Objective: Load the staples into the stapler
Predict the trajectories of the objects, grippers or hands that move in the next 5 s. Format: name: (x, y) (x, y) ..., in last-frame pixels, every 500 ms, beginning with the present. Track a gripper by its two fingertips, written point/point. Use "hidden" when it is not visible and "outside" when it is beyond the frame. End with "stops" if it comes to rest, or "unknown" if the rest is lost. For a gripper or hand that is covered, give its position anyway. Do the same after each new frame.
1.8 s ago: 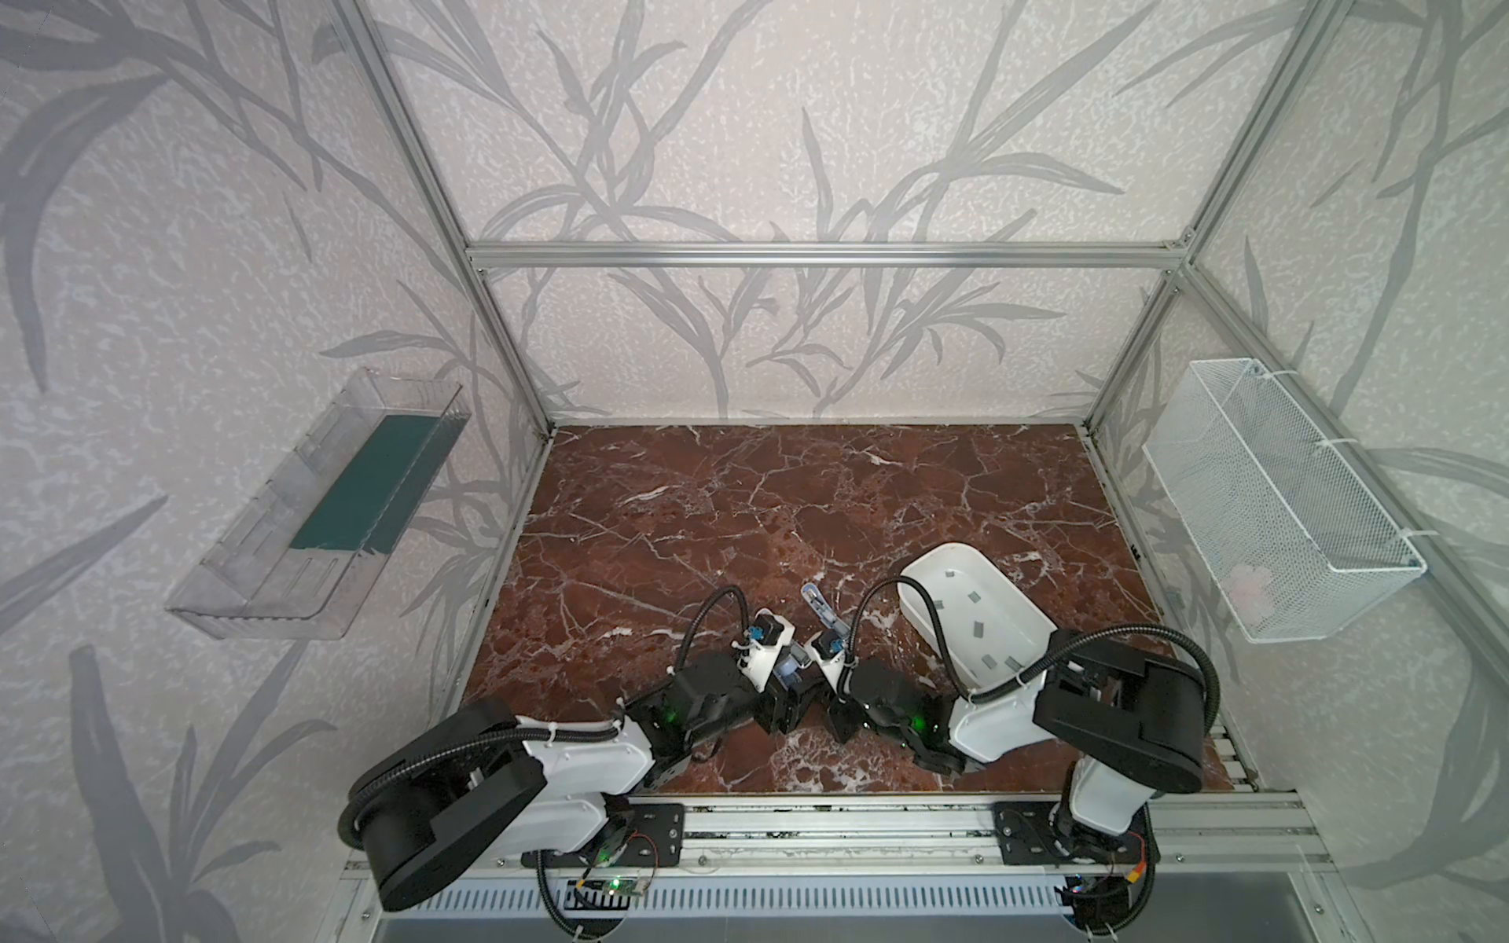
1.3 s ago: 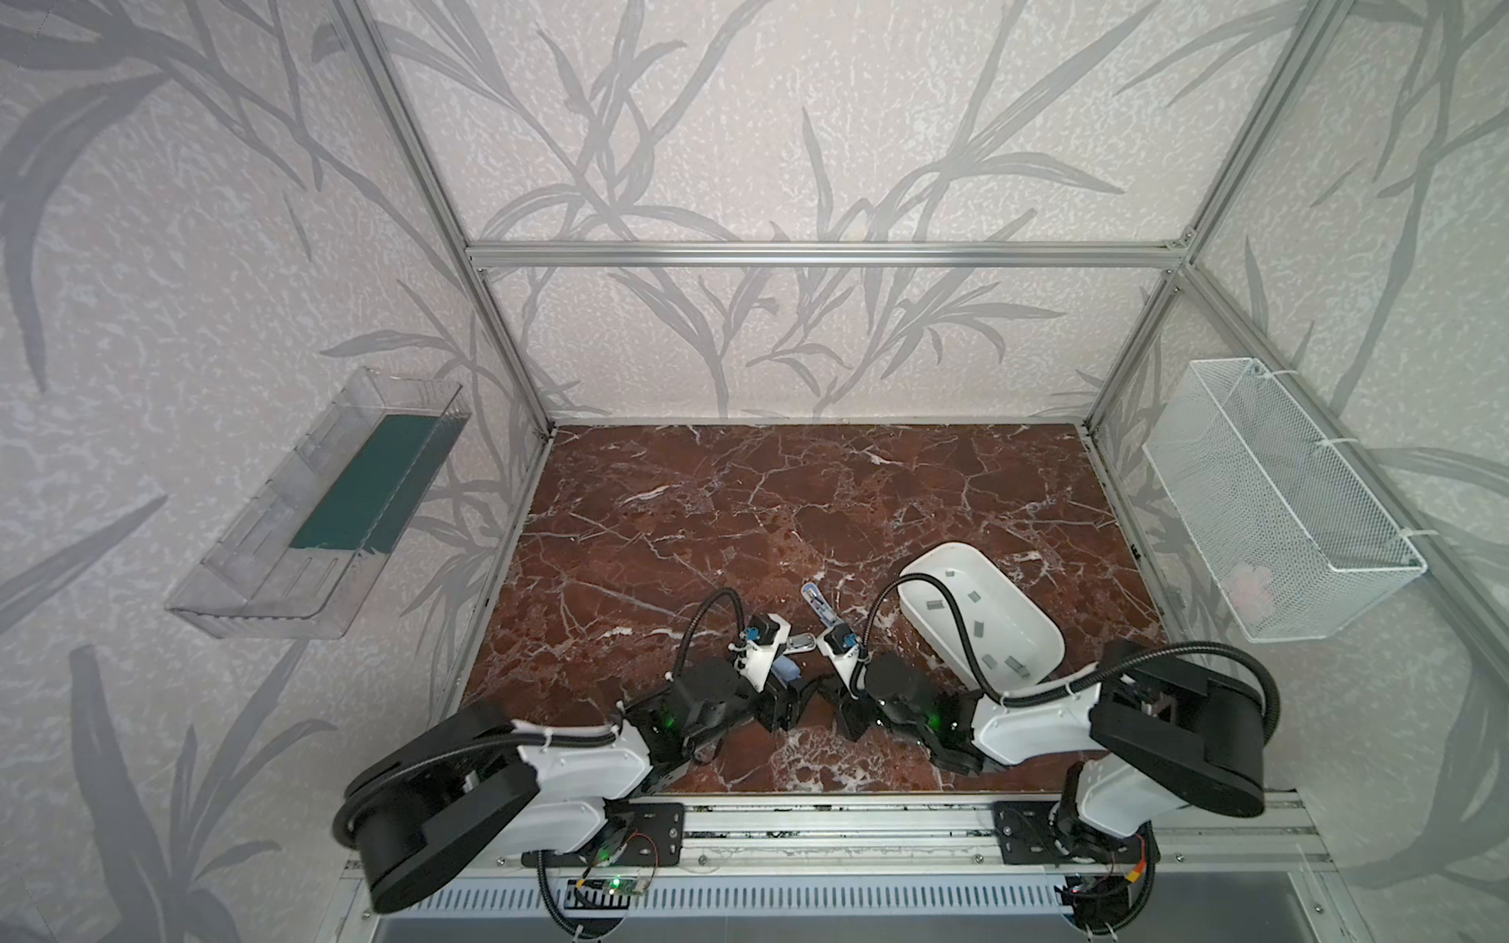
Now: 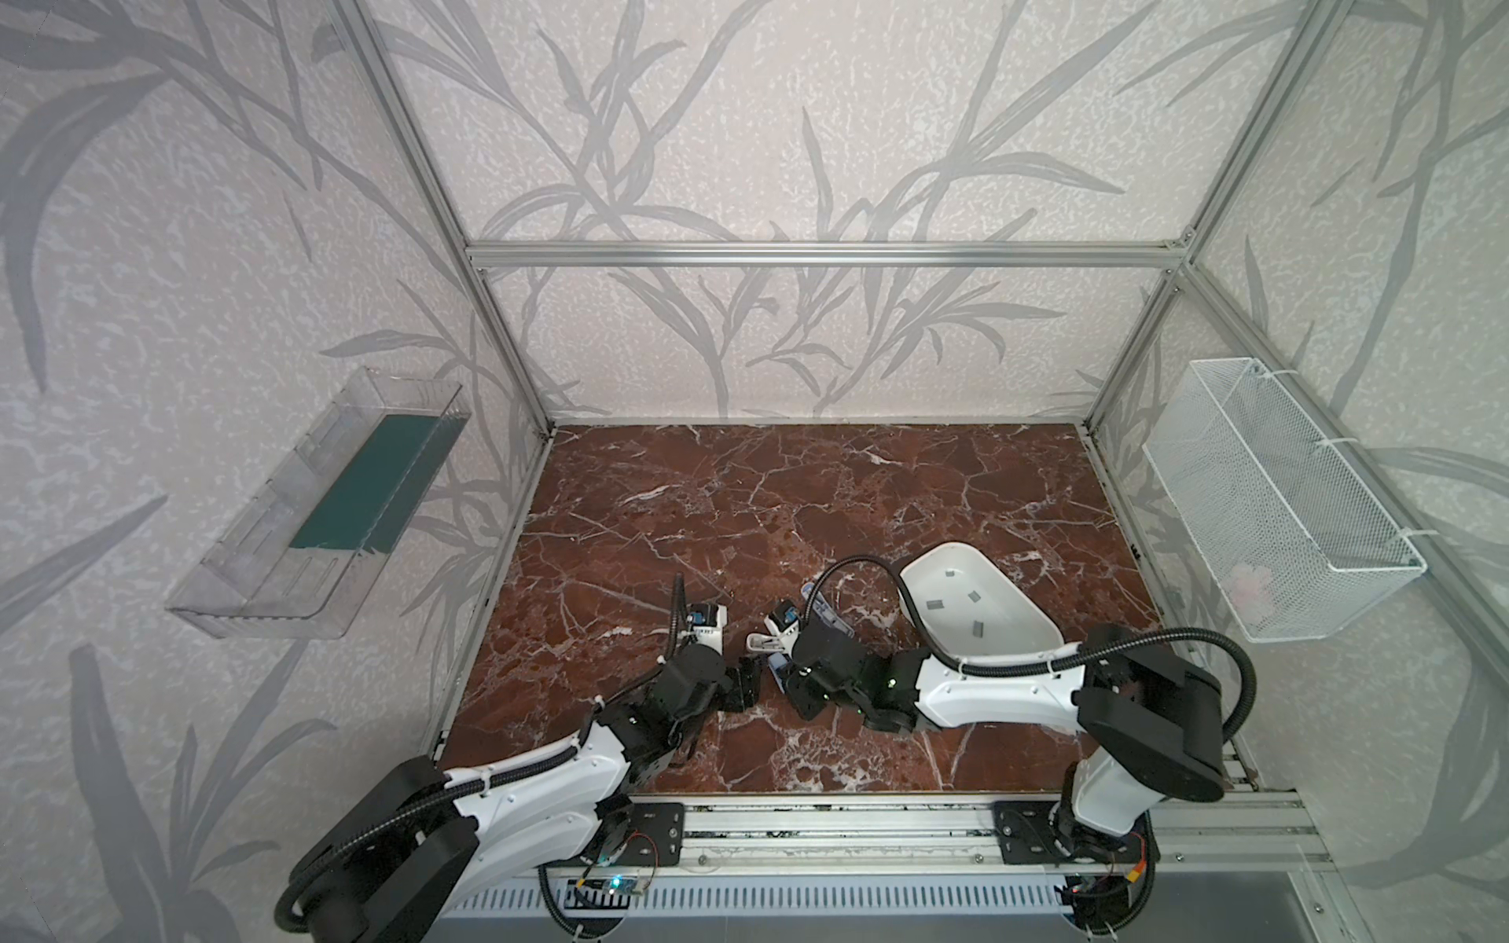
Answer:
small white stapler: (769, 641) (769, 641) (775, 641) (787, 643) (791, 644) (794, 644) (795, 640) (793, 641) (795, 644) stops
robot's left gripper: (730, 655)/(765, 659) (739, 652)/(773, 656) (735, 650)/(770, 653) (729, 636)/(766, 637) (733, 632)/(769, 630) (767, 627)/(791, 625) (774, 610)/(785, 610) (762, 607)/(770, 609) (781, 611)/(792, 615) (783, 612)/(802, 619) (796, 608)/(816, 615)
robot's right gripper: (778, 673)/(788, 664) (771, 680)/(780, 672) (765, 687)/(774, 681) (771, 714)/(790, 696) (808, 651)/(831, 637) (810, 662)/(831, 650) (812, 658)/(833, 647) (825, 653)/(846, 644) stops

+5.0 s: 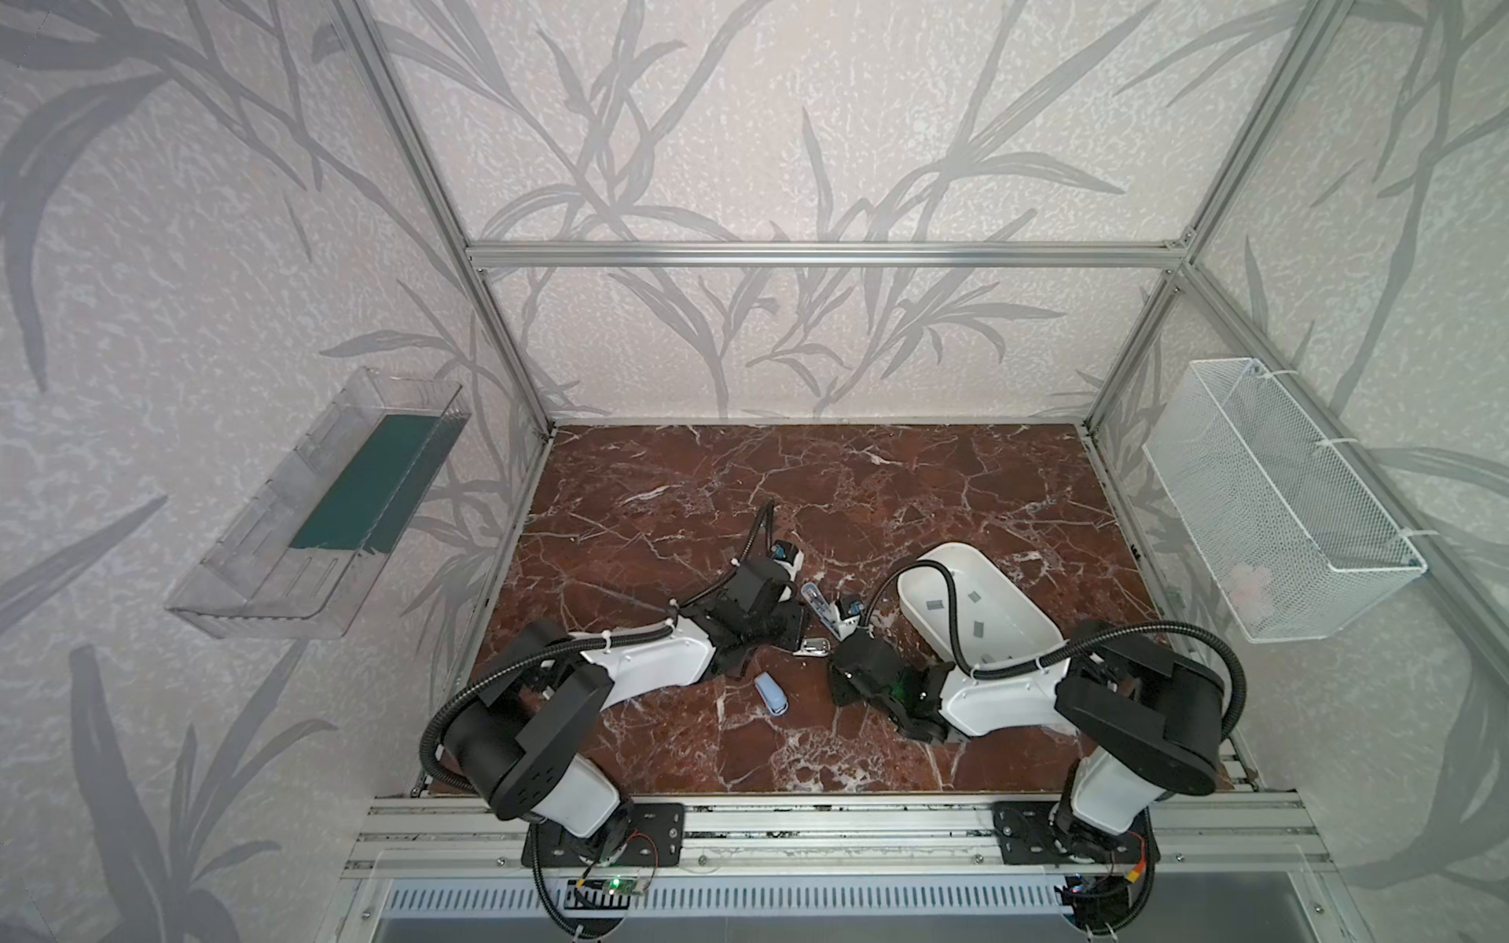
robot's left gripper: (796, 608)/(816, 615) (772, 595)/(805, 599) (738, 616)/(775, 613) (755, 609)/(788, 603) (741, 619)/(775, 607) (742, 643)/(775, 623) (750, 637)/(784, 616) (729, 589)/(766, 573) (720, 577)/(757, 565) (727, 578)/(763, 568) (758, 593)/(790, 585)
robot's right gripper: (830, 653)/(837, 651) (821, 658)/(827, 656) (835, 659)/(841, 657) (838, 642)/(845, 640) (825, 623)/(831, 621) (811, 636)/(817, 634) (805, 657)/(811, 655) (809, 666)/(827, 659) (765, 663)/(788, 650) (780, 669)/(793, 662) (791, 679)/(807, 668)

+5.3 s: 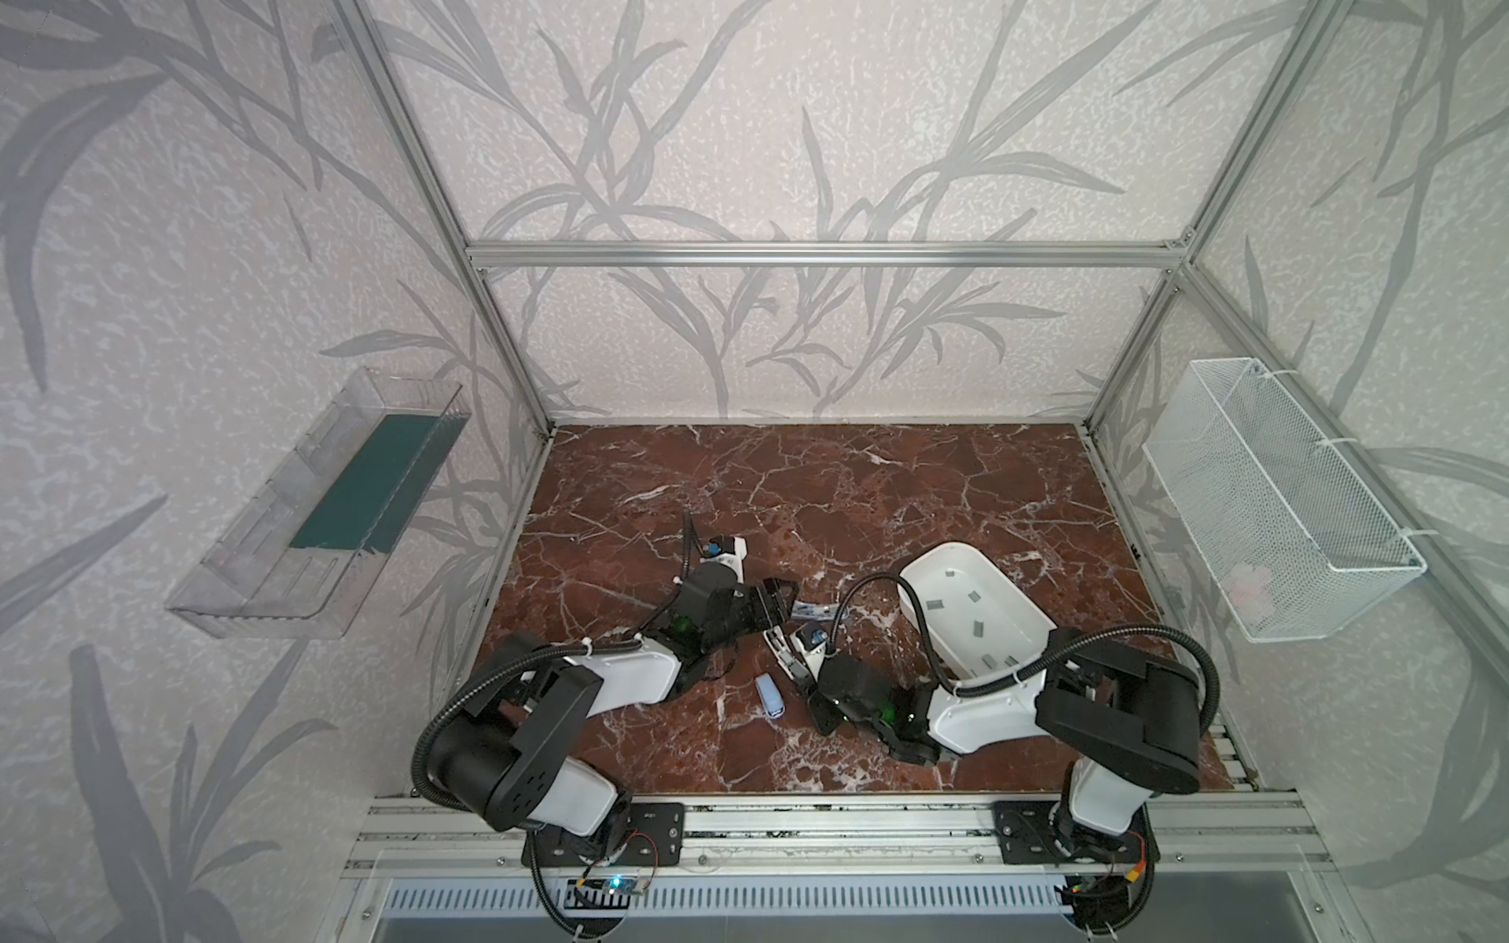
robot's left gripper: (769, 595)/(799, 588) (777, 615)/(807, 609) (797, 629)/(823, 628) (810, 630)/(833, 635) (801, 607)/(825, 612) (786, 618)/(802, 619) (787, 629)/(805, 632) (782, 616)/(800, 619) (790, 617)/(807, 621) (781, 609)/(806, 614) (731, 591)/(757, 588)
robot's right gripper: (793, 684)/(808, 672) (794, 679)/(801, 673) (798, 676)/(805, 670) (800, 679)/(813, 669) (807, 665)/(820, 654) (795, 662)/(806, 655) (793, 664)/(803, 657) (788, 668)/(796, 663) (795, 681)/(803, 675) (806, 663)/(816, 656) (781, 640)/(791, 634)

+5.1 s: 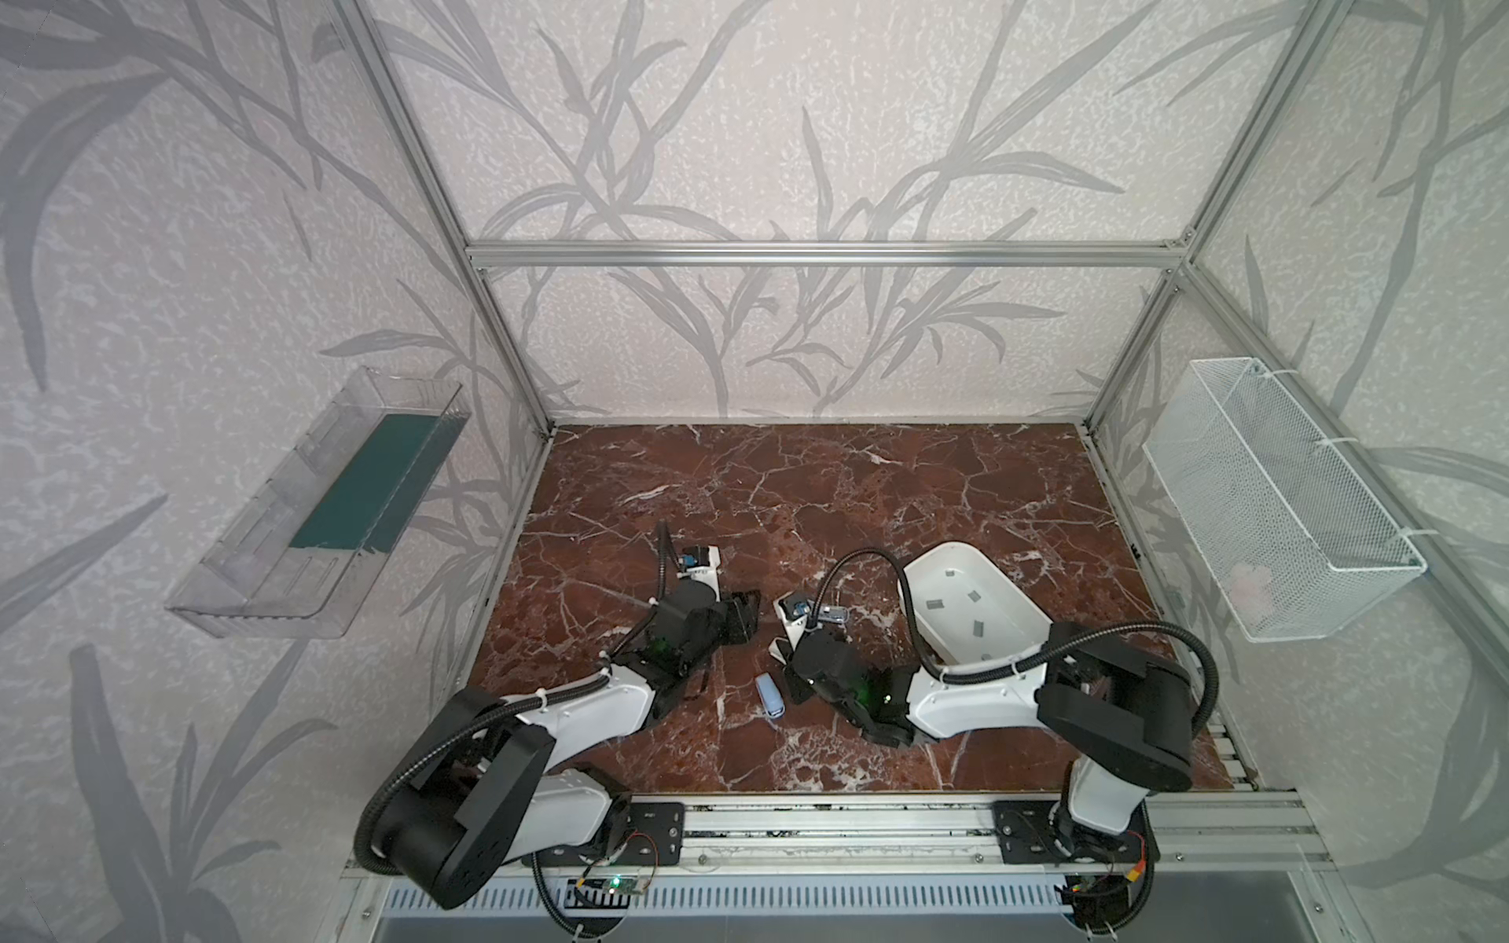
robot's left gripper: (735, 595)/(761, 593) (757, 617)/(780, 616) (779, 615)/(801, 616) (768, 597)/(792, 598) (762, 582)/(787, 583) (776, 578)/(803, 577) (791, 580)/(816, 577) (784, 590)/(809, 583) (796, 595)/(821, 587) (811, 573)/(839, 568) (799, 581)/(821, 581)
robot's right gripper: (778, 642)/(788, 636) (779, 648)/(788, 642) (776, 674)/(784, 670) (780, 659)/(793, 650) (824, 625)/(839, 619) (836, 618)/(858, 611) (832, 616)/(850, 611) (854, 602)/(866, 601) (847, 606)/(856, 605) stops

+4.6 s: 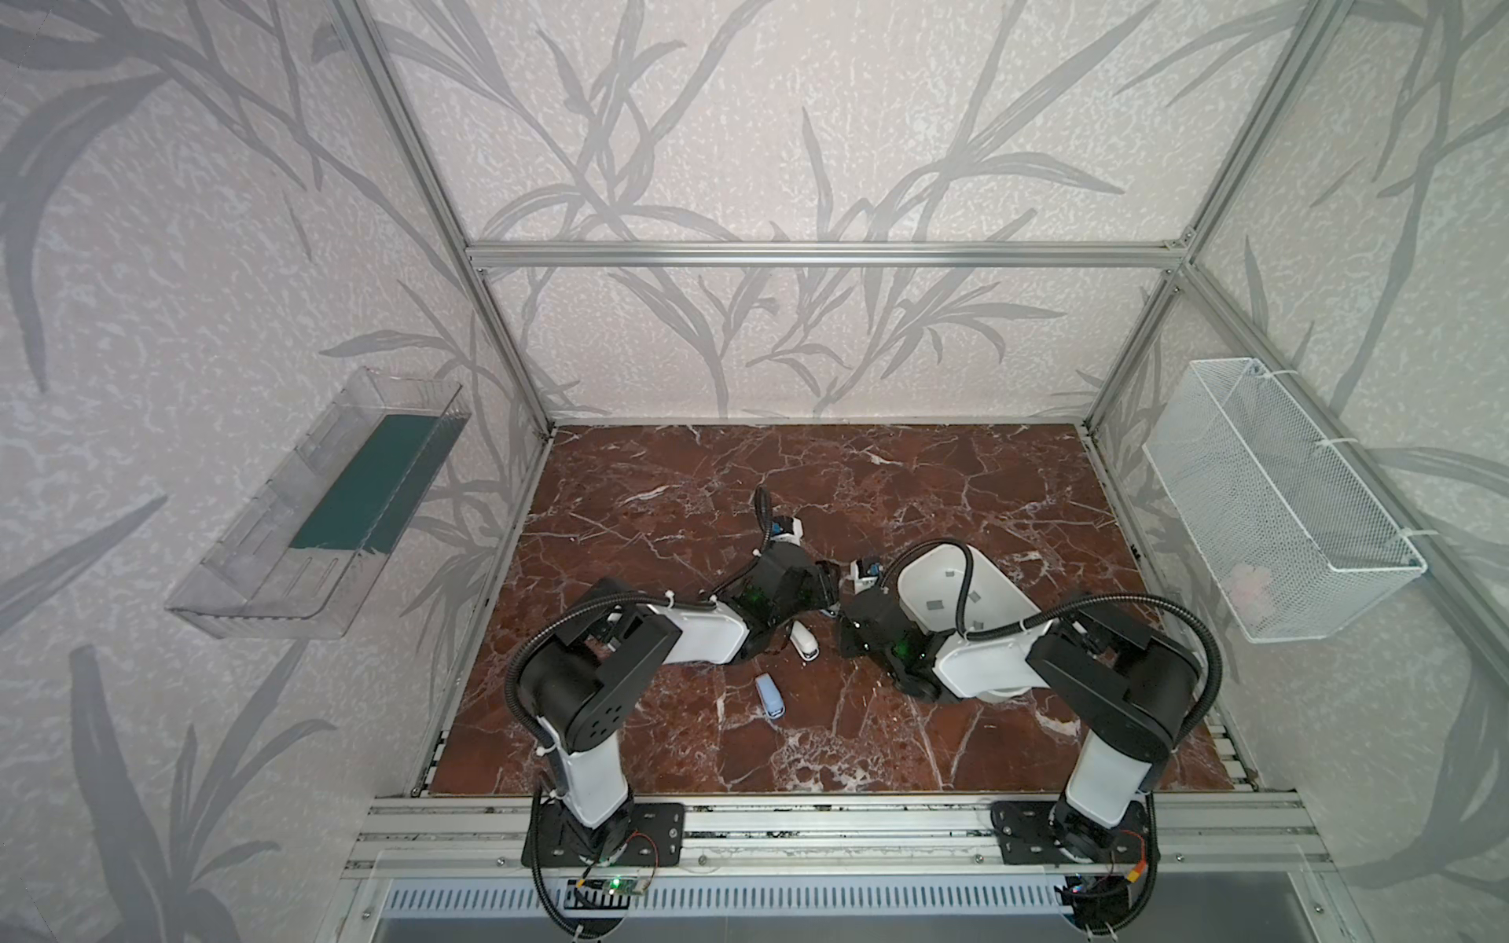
robot's left gripper: (813, 572)/(842, 568) (798, 581)/(819, 581) (801, 580)/(818, 583) (823, 580)/(834, 584) (825, 578)/(838, 585) (837, 575)/(864, 589) (853, 571)/(882, 583) (758, 557)/(784, 553) (790, 575)/(811, 569) (817, 571)/(838, 567) (844, 569)/(865, 567)
robot's right gripper: (839, 613)/(847, 612) (839, 612)/(847, 611) (840, 610)/(849, 609) (854, 625)/(863, 624) (867, 626)/(877, 626) (878, 621)/(889, 620) (894, 620)/(906, 620) (875, 617)/(878, 617) (874, 630)/(877, 630) (868, 623)/(871, 623) (859, 621)/(862, 621)

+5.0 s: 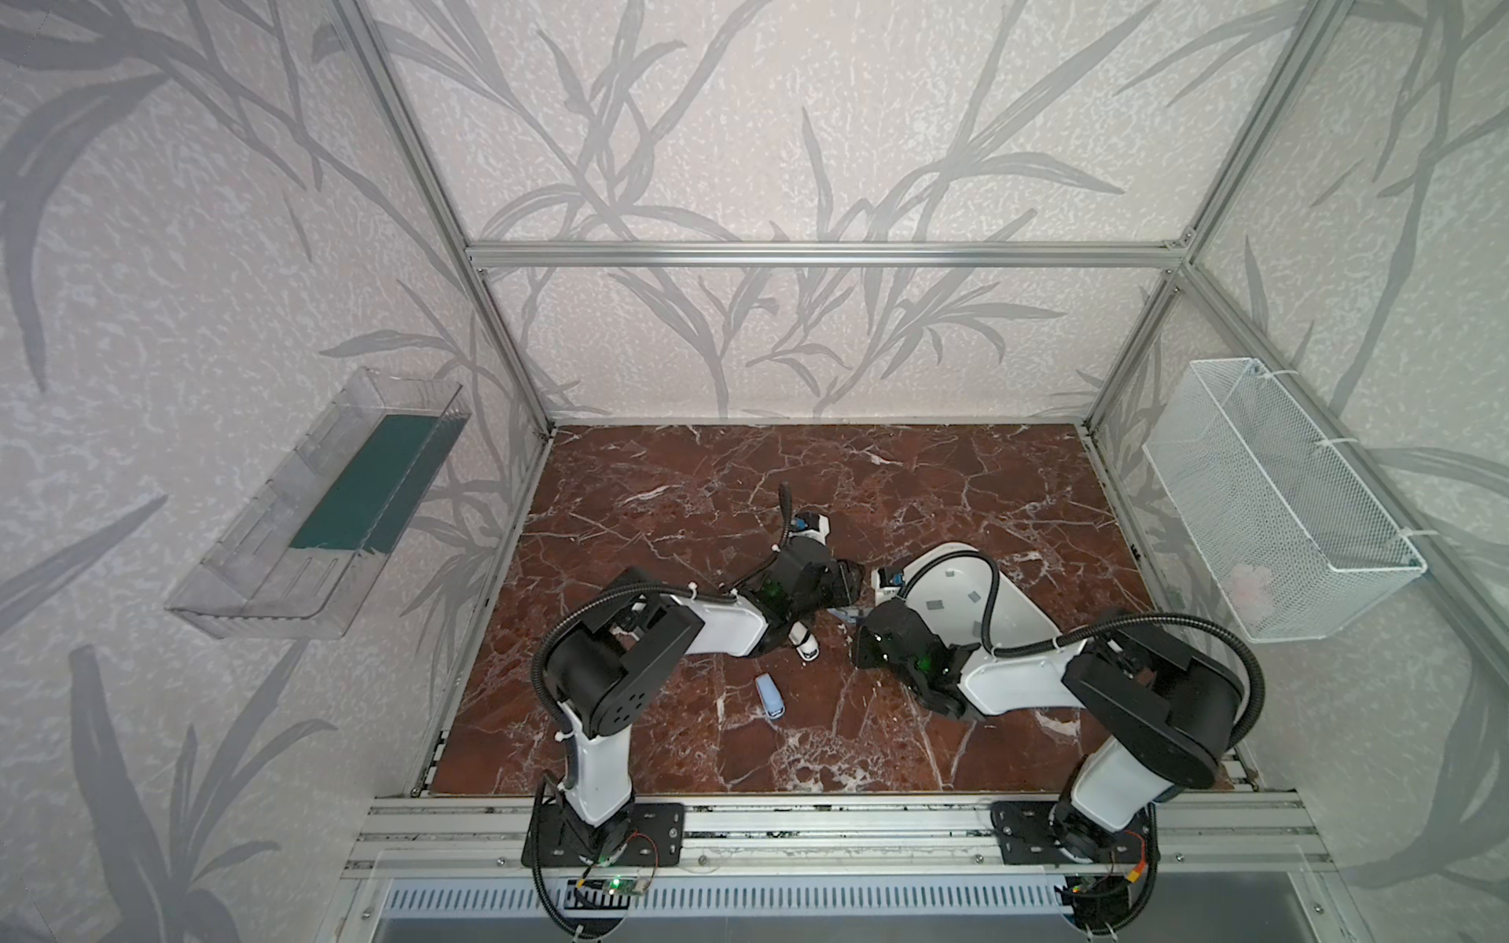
robot's left gripper: (845, 570)/(867, 568) (820, 561)/(842, 558) (798, 595)/(825, 591) (814, 596)/(840, 590) (827, 589)/(853, 583) (839, 570)/(866, 572) (846, 574)/(871, 582) (837, 561)/(862, 568) stops
robot's right gripper: (858, 621)/(861, 621) (878, 617)/(883, 616) (897, 604)/(900, 604) (876, 599)/(879, 599) (865, 609)/(868, 609) (868, 622)/(880, 620) (844, 638)/(862, 629) (852, 640)/(867, 634) (846, 636)/(865, 628) (842, 622)/(858, 618) (844, 625)/(855, 621)

